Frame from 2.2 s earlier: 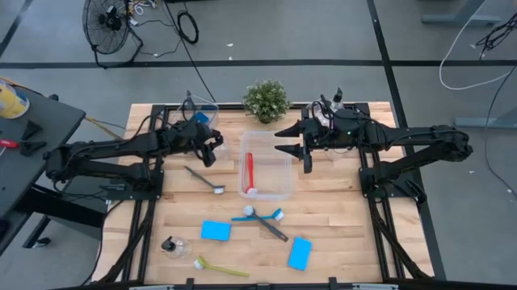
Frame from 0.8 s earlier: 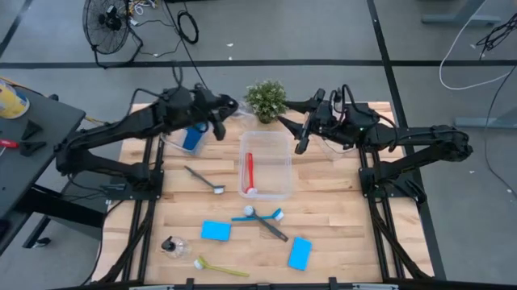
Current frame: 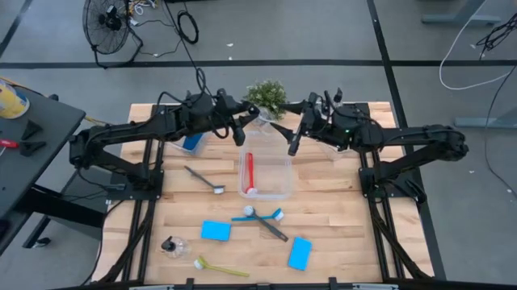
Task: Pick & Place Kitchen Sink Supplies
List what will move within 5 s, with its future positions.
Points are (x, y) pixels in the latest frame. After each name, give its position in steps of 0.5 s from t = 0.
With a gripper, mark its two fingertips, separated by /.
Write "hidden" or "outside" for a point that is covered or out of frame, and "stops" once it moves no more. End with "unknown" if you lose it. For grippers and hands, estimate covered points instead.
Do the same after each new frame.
robot's right gripper: (270, 122)/(278, 105) (262, 116)/(270, 100) (264, 107)/(271, 91) (265, 112)/(270, 96) (249, 117)/(255, 101) (245, 116)/(251, 100) (244, 113)/(250, 98) (245, 116)/(249, 101) (245, 116)/(248, 105) stops

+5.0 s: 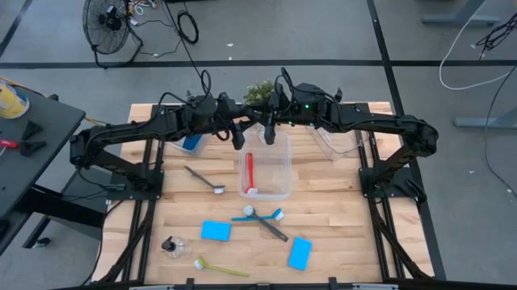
clear soap dispenser with black pump: (263, 122) (265, 118) (266, 114) (279, 107) (310, 97) (337, 98) (357, 105) (370, 119) (370, 124) (363, 124) (356, 123)
robot's left gripper: (254, 113)/(258, 121) (253, 110)/(258, 123) (244, 111)/(250, 124) (231, 101)/(238, 115) (226, 98)/(234, 112) (223, 96)/(231, 110) stops
robot's right gripper: (246, 113)/(247, 108) (246, 113)/(247, 108) (248, 110)/(250, 105) (269, 94)/(271, 89) (304, 82)/(307, 77) (334, 80)/(337, 75) (349, 86)/(353, 82) (356, 98)/(360, 94) (361, 106)/(365, 102) (350, 109)/(353, 106) (348, 104)/(353, 101)

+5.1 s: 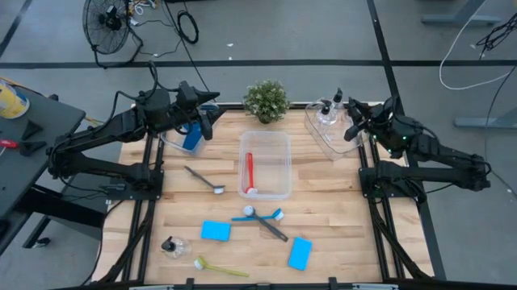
clear soap dispenser with black pump: (355, 123) (353, 123) (353, 121) (352, 122) (351, 124) (349, 127) (347, 130) stops
robot's right gripper: (347, 104)/(351, 102) (349, 102)/(353, 99) (348, 99)/(353, 97) (349, 100)/(353, 97) (350, 101)/(354, 99) (351, 104)/(356, 103) (350, 109)/(354, 108) (351, 109)/(356, 108) (350, 109)/(358, 108) (348, 107)/(362, 104) (357, 94)/(373, 91)

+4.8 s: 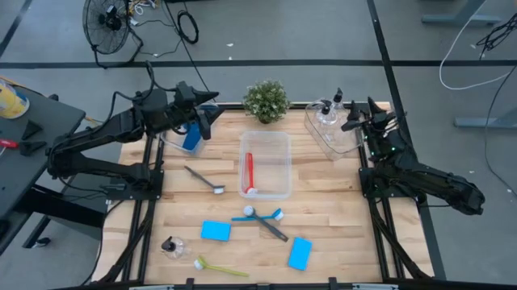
robot's left gripper: (219, 94)/(227, 107) (217, 96)/(224, 110) (224, 118)/(225, 135) (216, 151)/(214, 167) (206, 164)/(202, 179) (208, 169)/(204, 183) (209, 173)/(204, 186) (206, 176)/(201, 189) (209, 174)/(202, 185) (209, 175)/(202, 185) (207, 179)/(203, 186)
robot's right gripper: (352, 101)/(367, 98) (355, 93)/(371, 86) (347, 101)/(360, 88) (333, 109)/(344, 93) (324, 114)/(334, 98) stops

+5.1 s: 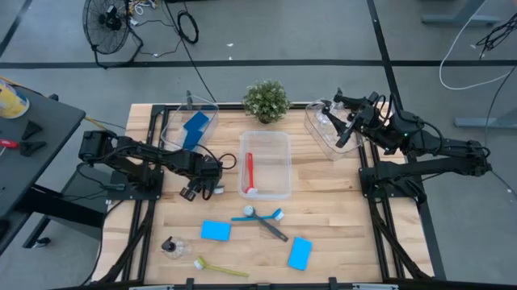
slim gray dish brush: (206, 180) (206, 179) (206, 178) (206, 176) (208, 168) (224, 162) (246, 157) (260, 157) (268, 164) (272, 168) (276, 173)
robot's left gripper: (207, 180)/(203, 186) (206, 181)/(204, 184) (206, 182)/(205, 183) (203, 179)/(202, 180) (202, 171)/(202, 172) (222, 161)/(221, 162) (248, 155)/(247, 157) (264, 152)/(262, 154) (268, 159)/(267, 161) stops

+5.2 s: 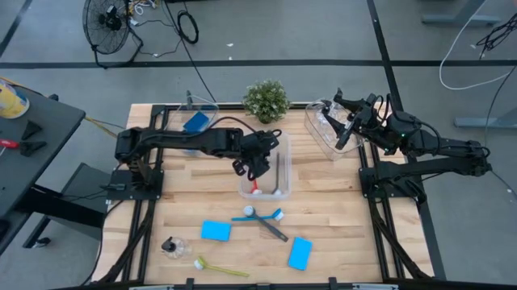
robot's left gripper: (269, 156)/(266, 158) (266, 153)/(263, 157) (247, 161)/(244, 165) (226, 185)/(223, 189) (224, 189)/(221, 194) (205, 190)/(202, 195) (205, 204)/(203, 208) (198, 217)/(196, 221) (208, 218)/(205, 228) (215, 220)/(212, 232) (214, 220)/(211, 232)

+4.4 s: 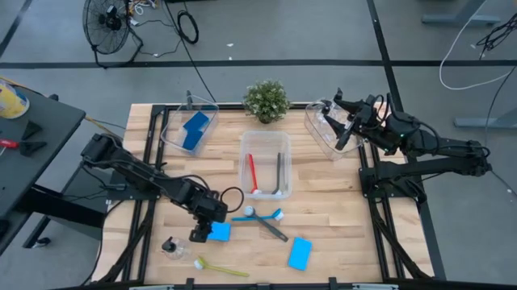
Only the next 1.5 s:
robot's left gripper: (215, 220)/(211, 232) (214, 220)/(211, 232) (212, 225)/(211, 230) (209, 230)/(209, 230)

